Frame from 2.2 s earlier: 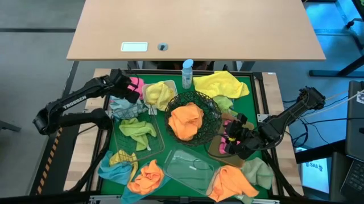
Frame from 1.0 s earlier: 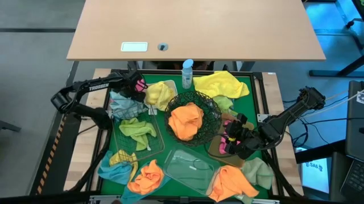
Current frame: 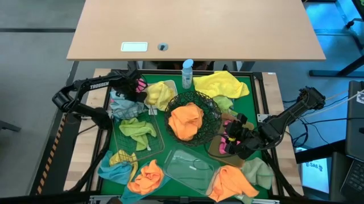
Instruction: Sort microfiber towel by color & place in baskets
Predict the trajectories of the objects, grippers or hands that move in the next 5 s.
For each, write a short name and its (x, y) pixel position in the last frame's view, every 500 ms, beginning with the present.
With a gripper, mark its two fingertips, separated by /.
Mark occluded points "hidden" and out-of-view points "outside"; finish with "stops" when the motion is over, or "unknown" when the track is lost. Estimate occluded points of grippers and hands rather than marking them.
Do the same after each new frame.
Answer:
light blue towel: (127, 107) (127, 106) (127, 105) (127, 104) (138, 93) (145, 87) (149, 89) (152, 93) (157, 96) (161, 96) (176, 98)
robot's left gripper: (137, 101)/(138, 102) (140, 103)/(140, 103) (142, 100)/(142, 100) (145, 92)/(145, 92) (146, 64)/(146, 64) (135, 56)/(135, 56) (144, 66)/(144, 66) (158, 75)/(158, 75) (172, 86)/(172, 86) (175, 90)/(175, 90) (174, 75)/(174, 77)
robot's right gripper: (220, 134)/(223, 127) (220, 134)/(223, 127) (220, 134)/(223, 127) (220, 134)/(223, 127) (216, 129)/(220, 121) (200, 112)/(205, 104) (180, 96)/(183, 87) (171, 85)/(174, 77) (169, 94)/(170, 85) (169, 91)/(169, 90) (180, 85)/(180, 85)

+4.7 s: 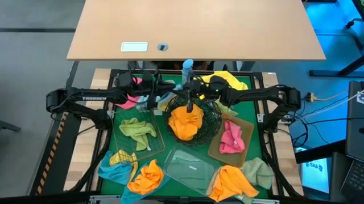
light blue towel: (162, 96) (186, 100) (205, 112) (224, 139) (223, 158) (202, 163) (193, 167) (193, 172) stops
robot's left gripper: (175, 85)/(175, 86) (174, 75)/(174, 78) (174, 77)/(175, 80) (175, 79)/(176, 81) stops
robot's right gripper: (171, 90)/(171, 89) (190, 80)/(190, 80) (218, 96)/(218, 96) (244, 124)/(244, 124) (238, 147)/(238, 147) (210, 155)/(210, 155) (193, 164)/(192, 164) (186, 161)/(186, 161) (197, 160)/(197, 160) (197, 161)/(196, 159) (196, 165)/(193, 157)

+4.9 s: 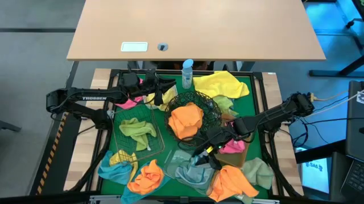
light green towel: (224, 105) (224, 105) (224, 105) (224, 105) (223, 105) (223, 105) (223, 105) (214, 96) (204, 92) (193, 96) (186, 99)
robot's left gripper: (175, 80)/(176, 83) (175, 80)/(176, 82) (175, 84)/(175, 86) (160, 85)/(161, 88) (156, 89)/(157, 91) (156, 90)/(157, 92) (156, 90)/(157, 92) (156, 90)/(157, 92) (166, 86)/(166, 93) (178, 85)/(178, 94) (182, 89)/(182, 98)
robot's right gripper: (196, 165)/(193, 157) (201, 150)/(198, 140) (218, 121)/(218, 112) (228, 110)/(230, 103) (224, 108)/(227, 101) (224, 110)/(226, 105) (225, 105)/(225, 104) (220, 87)/(220, 87) (212, 75)/(213, 75) (197, 81)/(197, 81) (182, 83)/(182, 83)

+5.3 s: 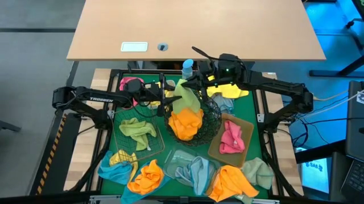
light green towel: (185, 99) (182, 97) (166, 103) (146, 114) (133, 122) (131, 124) (132, 126) stops
robot's left gripper: (182, 90)/(182, 97) (178, 91)/(178, 91) (161, 97)/(161, 97) (143, 111)/(143, 111) (132, 120)/(131, 120) (133, 121)/(133, 122) (134, 121)/(136, 124) (138, 123)/(140, 126) stops
robot's right gripper: (181, 83)/(181, 83) (183, 87)/(182, 82) (197, 80)/(199, 72) (215, 85)/(219, 77) (217, 93)/(219, 85) (222, 89)/(226, 83) (225, 87)/(231, 82) (232, 86)/(238, 81) (238, 90)/(245, 87) (235, 93)/(243, 91) (238, 92)/(240, 92)

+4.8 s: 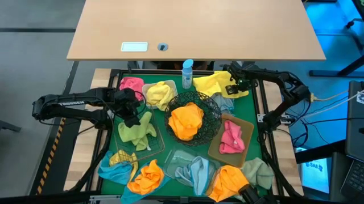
yellow towel: (221, 86) (220, 85) (217, 85) (215, 80) (222, 74) (206, 86) (195, 99) (185, 107) (184, 112) (184, 115) (188, 120)
robot's left gripper: (139, 121)/(141, 125) (141, 120)/(143, 123) (152, 114)/(153, 117) (159, 102)/(160, 106) (171, 94)/(171, 100) (180, 90)/(180, 97) (183, 89)/(184, 96) (184, 97)/(184, 104) (184, 102)/(183, 109) (185, 106)/(183, 113) (184, 115)/(182, 122)
robot's right gripper: (236, 93)/(242, 91) (239, 92)/(239, 92) (234, 88)/(234, 88) (231, 69)/(231, 69) (229, 55)/(229, 55) (219, 64)/(219, 64) (199, 80)/(199, 80) (182, 91)/(182, 90) (182, 94)/(182, 94) (183, 95)/(183, 95) (190, 99)/(190, 99)

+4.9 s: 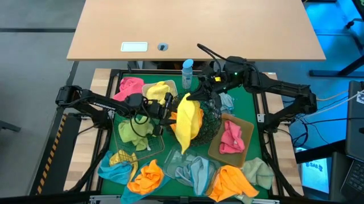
yellow towel: (187, 120) (191, 121) (192, 114) (186, 114) (182, 112) (180, 108) (170, 91) (167, 83) (164, 90) stops
robot's left gripper: (184, 115)/(182, 122) (184, 115)/(182, 122) (185, 108)/(184, 116) (185, 105)/(184, 115) (185, 106)/(184, 114) (183, 107)/(183, 107) (166, 82)/(167, 82) (168, 72)/(168, 72) (163, 85)/(163, 85) (160, 92)/(160, 92) (158, 93)/(159, 93)
robot's right gripper: (187, 98)/(187, 98) (197, 102)/(197, 102) (196, 98)/(196, 98) (186, 95)/(186, 95) (176, 93)/(176, 93) (178, 94)/(177, 91) (202, 79)/(199, 72) (213, 84)/(211, 78) (213, 87)/(211, 81) stops

